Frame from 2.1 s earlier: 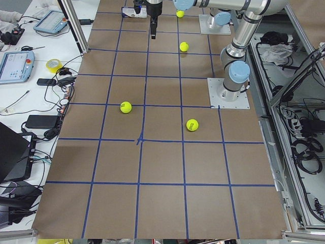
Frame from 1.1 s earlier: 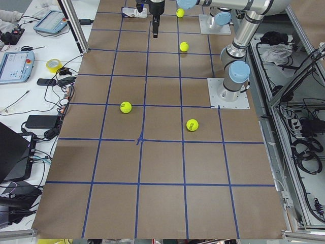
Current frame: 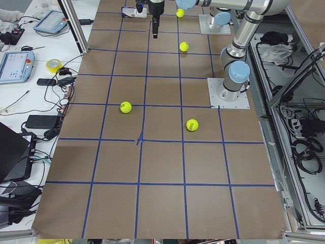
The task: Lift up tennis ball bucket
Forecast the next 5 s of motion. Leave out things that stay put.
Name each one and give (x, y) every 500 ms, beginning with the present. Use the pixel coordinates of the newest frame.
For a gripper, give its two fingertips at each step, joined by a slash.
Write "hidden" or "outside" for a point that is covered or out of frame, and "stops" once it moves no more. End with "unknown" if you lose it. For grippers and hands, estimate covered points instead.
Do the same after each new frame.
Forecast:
white and blue tennis ball can: (134, 13) (134, 13) (134, 13) (134, 13) (134, 13) (134, 13) (134, 12) (133, 10) (131, 15) (130, 27) (129, 39)
robot's right gripper: outside outside outside (133, 9)/(135, 2) (134, 16)/(135, 10) (135, 19)/(136, 13) (135, 19)/(136, 14) (133, 16)/(134, 11) (133, 20)/(132, 15) (135, 32)/(130, 27) (135, 41)/(126, 37)

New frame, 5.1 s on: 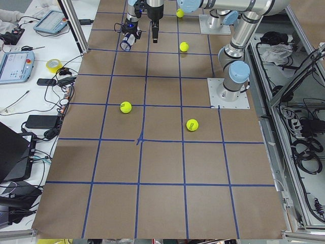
white and blue tennis ball can: (128, 41) (131, 48) (133, 55) (133, 57) stops
robot's left gripper: (155, 43)/(155, 32) (155, 44)/(155, 33) (155, 44)/(155, 33) (155, 44)/(155, 33) (155, 44)/(155, 33) (155, 45)/(156, 34) (152, 48)/(153, 37) (143, 59)/(143, 47) (135, 65)/(135, 52) (133, 69)/(133, 56) (135, 70)/(134, 58)
robot's right gripper: (135, 42)/(126, 38) (136, 54)/(127, 51) (137, 58)/(127, 56) (138, 60)/(128, 58) (137, 54)/(125, 50) (134, 28)/(122, 22) outside outside outside outside outside

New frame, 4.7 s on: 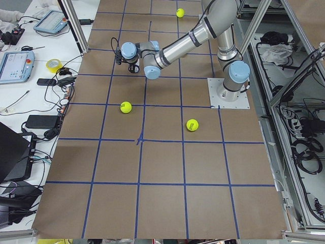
white and blue tennis ball can: (134, 58) (134, 58) (133, 58) (129, 58) (124, 57) (124, 55) (125, 53) stops
robot's left gripper: (134, 70)/(134, 57) (135, 70)/(134, 57) (134, 68)/(133, 57) (130, 62)/(129, 59) (122, 53)/(122, 53) (120, 47)/(120, 47) (124, 46)/(124, 46) (125, 45)/(125, 45) (126, 46)/(127, 44) (126, 44)/(128, 36) (131, 34)/(134, 25)

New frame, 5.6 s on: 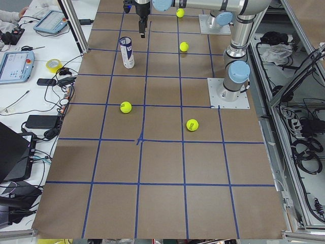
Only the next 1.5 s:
robot's left gripper: (143, 38)/(145, 29) (151, 41)/(152, 31) (155, 40)/(156, 30) (156, 40)/(157, 29)

